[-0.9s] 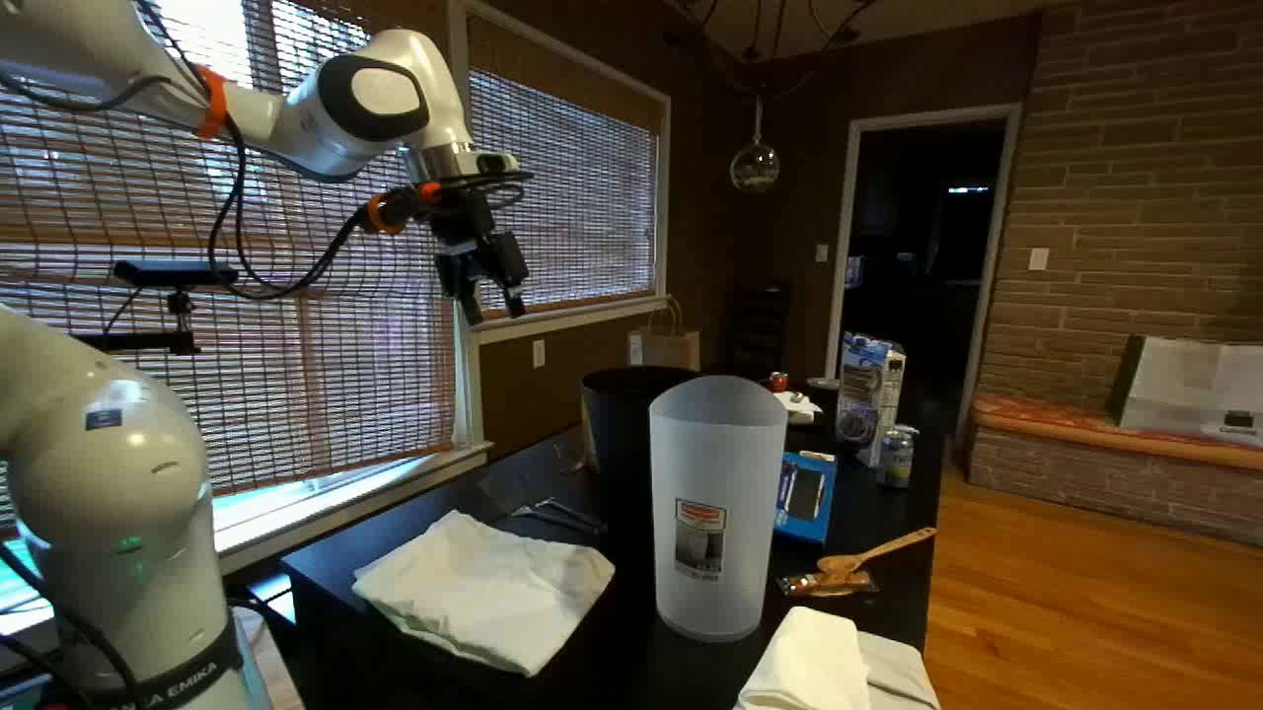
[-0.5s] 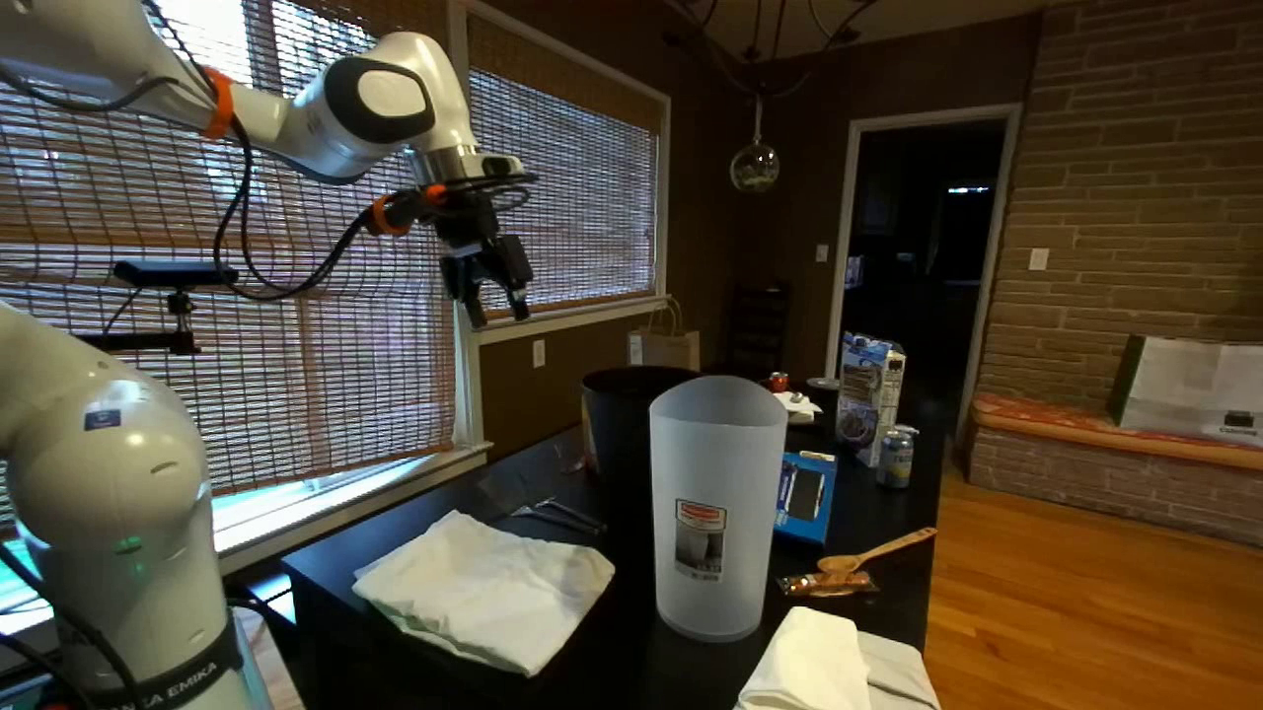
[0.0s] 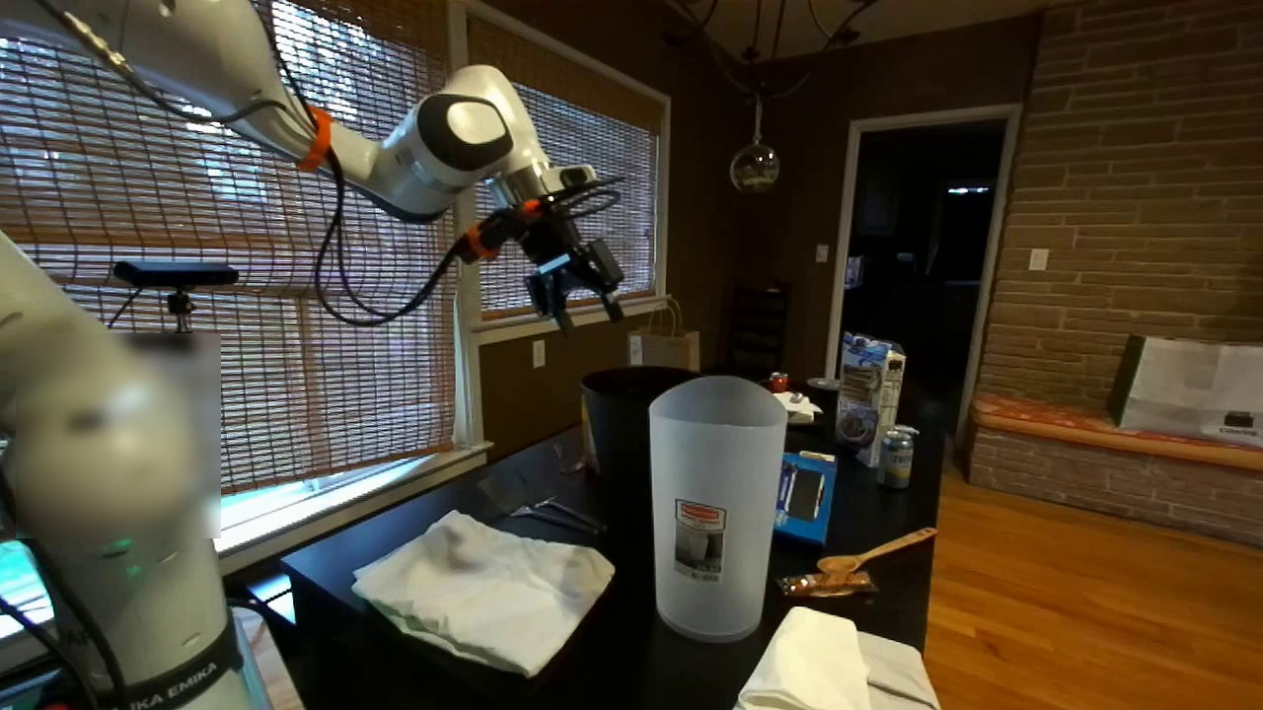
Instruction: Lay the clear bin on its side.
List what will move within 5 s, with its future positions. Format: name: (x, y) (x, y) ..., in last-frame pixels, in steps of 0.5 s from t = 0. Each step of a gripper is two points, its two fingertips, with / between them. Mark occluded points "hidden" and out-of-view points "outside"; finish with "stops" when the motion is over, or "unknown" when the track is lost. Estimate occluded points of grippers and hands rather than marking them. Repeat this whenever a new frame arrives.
gripper: (621, 319)/(579, 336) (675, 326)/(632, 342) (673, 361)/(627, 370) (670, 415)/(621, 413) (655, 433)/(631, 431) (645, 434)/(642, 433) (651, 428)/(649, 428) (641, 414)/(639, 413) (636, 415)/(633, 414) (644, 420)/(642, 418) (655, 453)/(653, 451)

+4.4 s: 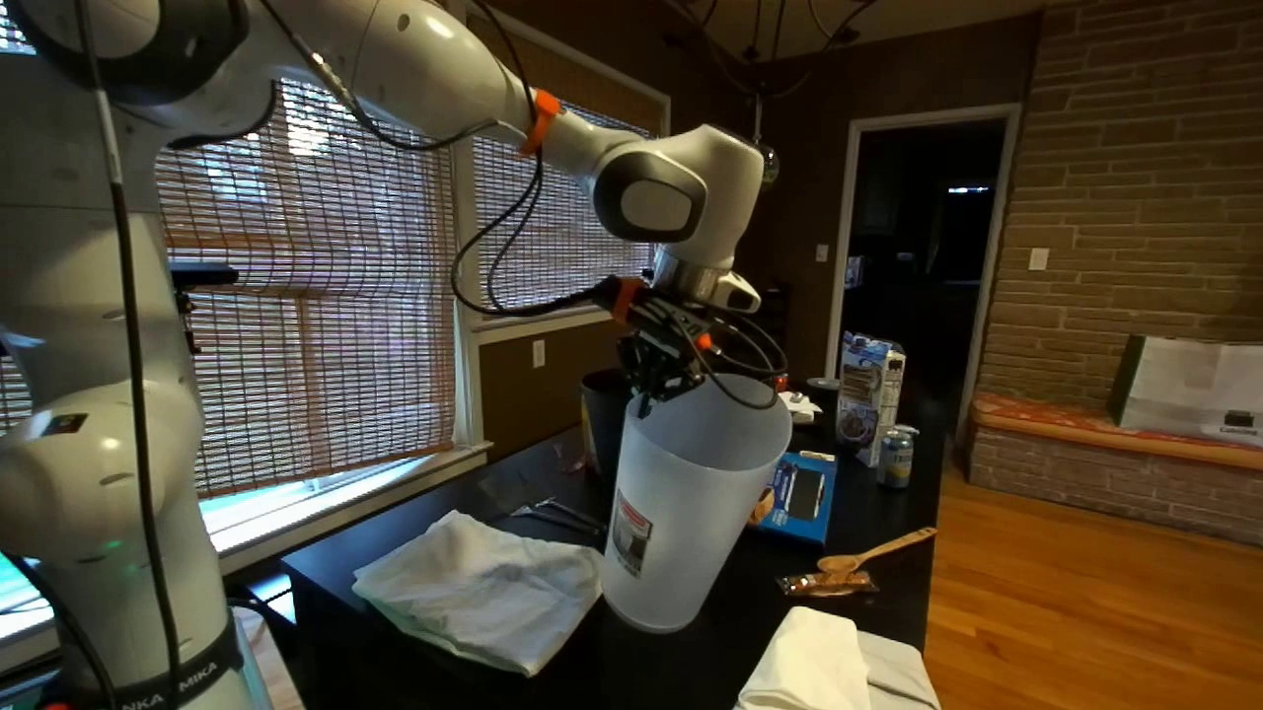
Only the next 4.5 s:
clear plastic bin: (691, 497) (709, 506) (727, 514) (745, 524) (755, 540) (750, 553) (734, 560) stops
gripper: (644, 418)/(642, 417) (654, 438)/(652, 436) (662, 502)/(659, 499) (672, 502)/(670, 500) (686, 508)/(683, 505) (693, 568)/(670, 544) (713, 580)/(666, 533) (720, 497)/(664, 465) (731, 391)/(670, 386) (736, 357)/(674, 361)

